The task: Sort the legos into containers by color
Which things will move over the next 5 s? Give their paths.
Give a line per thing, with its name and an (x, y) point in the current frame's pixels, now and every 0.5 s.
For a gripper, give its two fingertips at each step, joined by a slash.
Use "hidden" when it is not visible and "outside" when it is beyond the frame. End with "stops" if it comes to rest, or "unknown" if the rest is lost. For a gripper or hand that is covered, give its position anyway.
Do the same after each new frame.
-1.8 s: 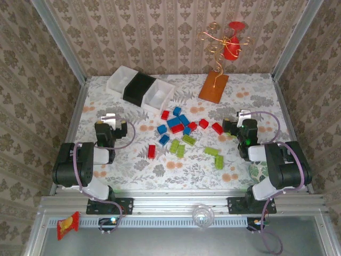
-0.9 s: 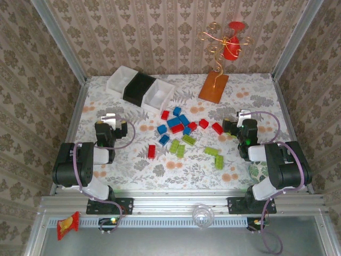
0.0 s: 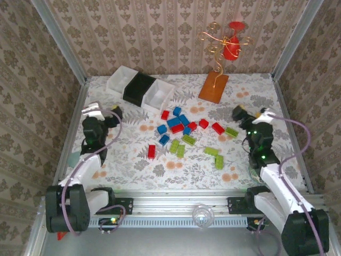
white bin: (122, 82) (122, 82) (121, 82) (129, 86) (136, 89) stops
black bin: (139, 89) (139, 89) (139, 89) (148, 89) (157, 89) stops
white bin: (158, 96) (158, 96) (158, 95) (169, 92) (179, 89) stops
robot's left gripper: (99, 111)/(116, 106) (136, 96)/(151, 97) (143, 95)/(150, 96) (152, 94)/(156, 94) (167, 96)/(177, 97) (144, 119)/(158, 120) (145, 152)/(158, 153) (148, 153)/(155, 154) (138, 120)/(143, 119) (134, 87)/(139, 86) (132, 88)/(143, 86)
robot's right gripper: (240, 105)/(256, 113) (211, 112)/(228, 115) (212, 116)/(230, 119) (210, 118)/(227, 122) (208, 119)/(225, 122) (203, 119)/(221, 120) (188, 129)/(204, 125) (182, 147)/(194, 138) (177, 144)/(189, 134) (176, 138)/(189, 129) (181, 136)/(196, 128)

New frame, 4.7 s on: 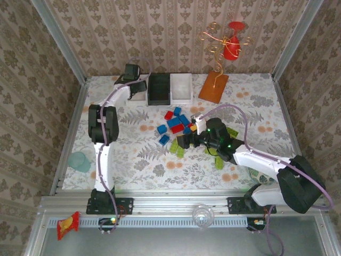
small red lego brick: (168, 115) hidden hidden hidden hidden hidden hidden hidden (136, 94) stops
robot's left gripper: (136, 86)/(143, 85) (137, 97)/(149, 97) (164, 113)/(173, 116) (165, 113)/(174, 115) (164, 112)/(172, 114) (158, 117)/(163, 118) (131, 92)/(136, 91) (127, 82)/(138, 81) (147, 111)/(159, 115) (161, 121)/(171, 129) (159, 125)/(167, 131)
robot's right gripper: (177, 137)/(191, 128) (186, 135)/(201, 128) (189, 133)/(205, 127) (190, 133)/(205, 128) (190, 134)/(205, 129) (188, 135)/(204, 129) (166, 139)/(180, 130) (169, 138)/(184, 129) (181, 139)/(195, 130) stops

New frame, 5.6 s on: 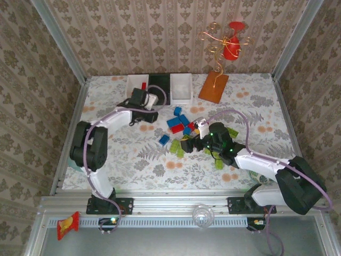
blue lego brick: (164, 140) (164, 140) (164, 140) (164, 140) hidden hidden (158, 95) hidden hidden hidden (164, 85)
robot's left gripper: (151, 115)/(156, 116) (154, 81)/(159, 82) (149, 75)/(160, 76) (149, 114)/(161, 116) (160, 139)/(171, 144) (161, 139)/(166, 141) (156, 97)/(161, 98) (158, 79)/(163, 79) (153, 78)/(164, 78) (145, 116)/(157, 118) (164, 122)/(176, 125)
robot's right gripper: (181, 140)/(194, 131) (175, 135)/(189, 127) (180, 134)/(196, 126) (187, 133)/(203, 126) (191, 137)/(207, 130) (191, 137)/(207, 130) (187, 138)/(203, 131) (185, 136)/(200, 130) (186, 135)/(202, 128) (190, 130)/(207, 125) (189, 127)/(207, 125)

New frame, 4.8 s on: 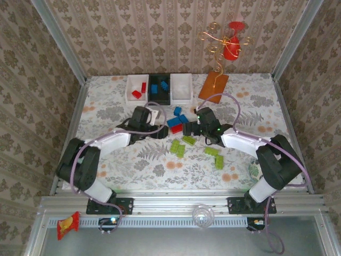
small blue lego brick: (177, 111) (177, 111) hidden hidden hidden hidden (162, 92) stops
robot's left gripper: (155, 127)/(167, 130) (170, 112)/(181, 114) (175, 107)/(181, 109) (174, 109)/(179, 110) (160, 99)/(165, 100) (154, 82)/(159, 82) (146, 91)/(158, 92) (163, 137)/(174, 141) (169, 142)/(179, 146) (164, 141)/(174, 144) (166, 142)/(171, 144)
robot's right gripper: (186, 127)/(203, 124) (194, 133)/(212, 129) (194, 132)/(212, 128) (194, 133)/(211, 129) (194, 133)/(211, 129) (193, 132)/(210, 129) (195, 133)/(213, 130) (197, 137)/(215, 133) stops

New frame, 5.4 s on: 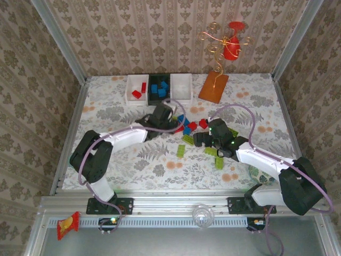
green lego brick: (174, 121) (178, 103) (183, 85) (183, 89) (183, 92) (183, 95) (183, 95) (185, 95) stops
green lego brick: (189, 140) (189, 140) (189, 140) (188, 140) (188, 140) (187, 140) hidden hidden hidden hidden (183, 87)
robot's left gripper: (170, 122)/(175, 123) (175, 82)/(180, 83) (175, 75)/(184, 77) (157, 103)/(169, 106) (153, 127)/(165, 129) (151, 128)/(163, 130) (149, 123)/(162, 124) (149, 125)/(161, 126) (152, 125)/(164, 128) (158, 127)/(169, 131) (155, 125)/(167, 129)
robot's right gripper: (197, 136)/(215, 134) (198, 136)/(215, 135) (200, 135)/(218, 134) (192, 146)/(207, 140) (188, 145)/(198, 139) (184, 143)/(188, 140) (181, 104)/(186, 103) (175, 84)/(184, 84) (185, 103)/(198, 102) (203, 131)/(217, 128) (200, 122)/(211, 120)

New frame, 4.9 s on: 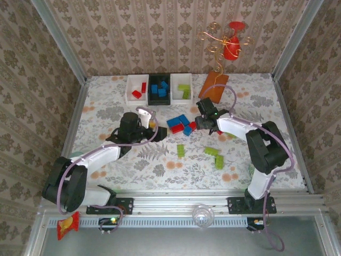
small red lego brick: hidden hidden hidden (164, 97) (149, 91) (140, 87) stops
robot's left gripper: (155, 125)/(167, 129) (154, 125)/(166, 129) (150, 125)/(163, 128) (127, 129)/(140, 126) (122, 129)/(136, 125) (122, 130)/(135, 126) (124, 129)/(137, 126) (155, 128)/(167, 132) (171, 132)/(180, 136) (171, 126)/(182, 131) (175, 127)/(183, 132)
robot's right gripper: (201, 123)/(212, 121) (205, 122)/(214, 121) (204, 120)/(209, 119) (169, 105)/(174, 104) (145, 93)/(149, 92) (135, 87)/(142, 86) (140, 91)/(150, 89) (183, 104)/(197, 102) (208, 116)/(223, 116) stops

